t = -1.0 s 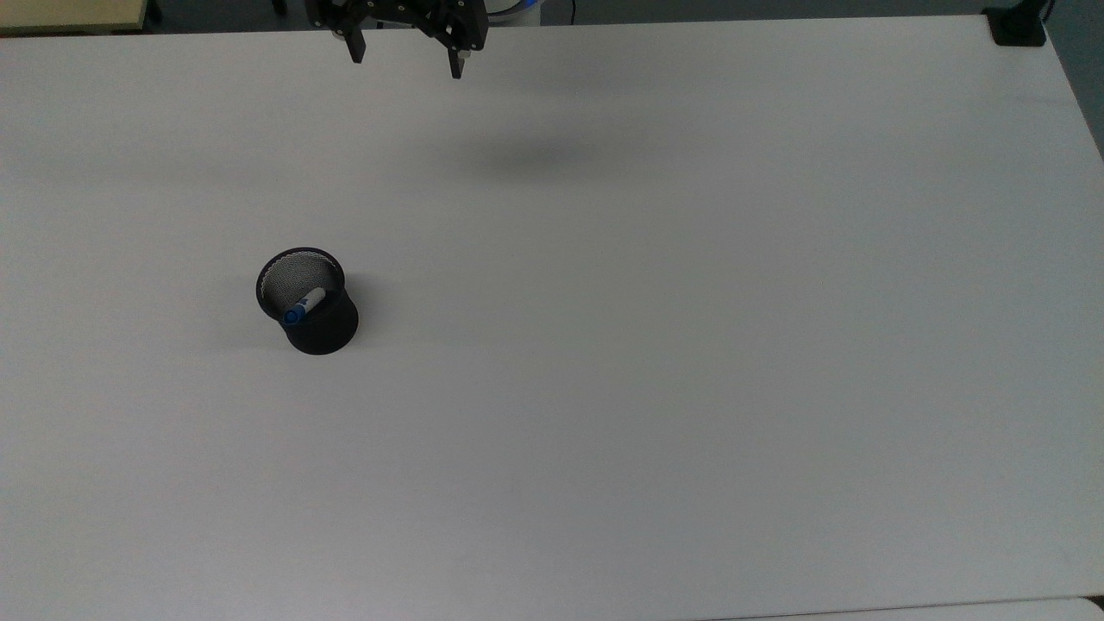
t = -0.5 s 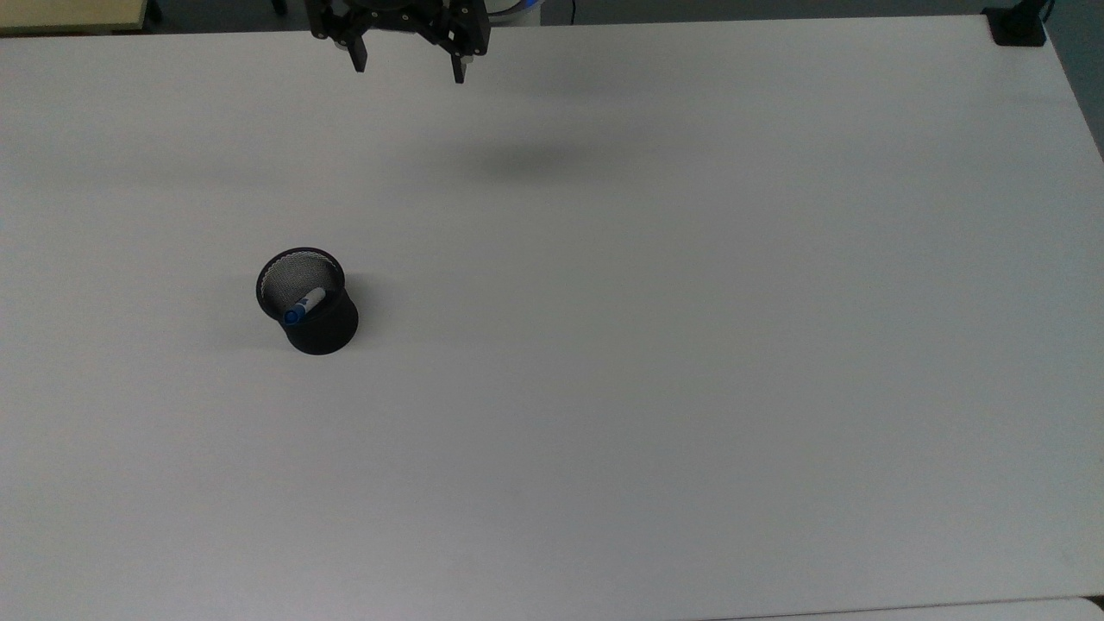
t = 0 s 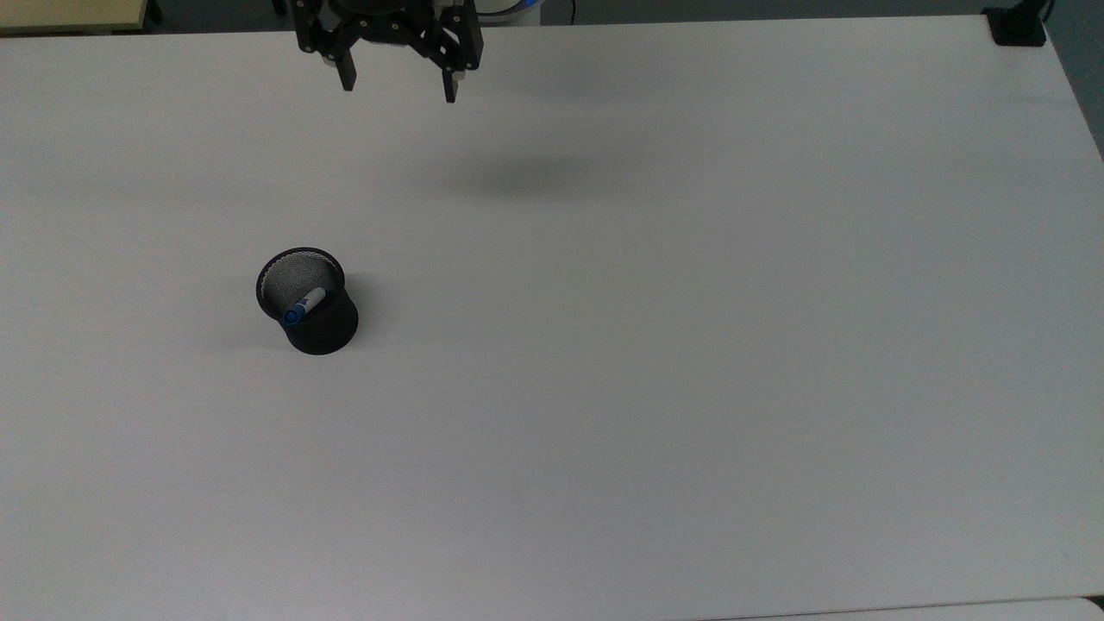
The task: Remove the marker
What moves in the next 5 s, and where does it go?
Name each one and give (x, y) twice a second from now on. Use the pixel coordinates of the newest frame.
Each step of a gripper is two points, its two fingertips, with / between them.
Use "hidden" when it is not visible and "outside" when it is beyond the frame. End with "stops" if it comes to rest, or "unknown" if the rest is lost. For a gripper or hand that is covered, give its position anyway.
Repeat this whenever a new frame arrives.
white marker with blue cap: (310, 300) (310, 300) (310, 300) (310, 300) (310, 300) (302, 297) (315, 273) (377, 227) (475, 250) (514, 292) (544, 304)
gripper: (352, 88)/(444, 98) (250, 188)/(342, 206) (216, 276)/(300, 292) (239, 309)/(302, 321) (274, 323)/(319, 330) (286, 327)/(301, 330) (248, 305)/(265, 308) (310, 238)/(327, 239) (488, 293)/(503, 294) (504, 335)/(523, 336) (461, 347)/(541, 359)

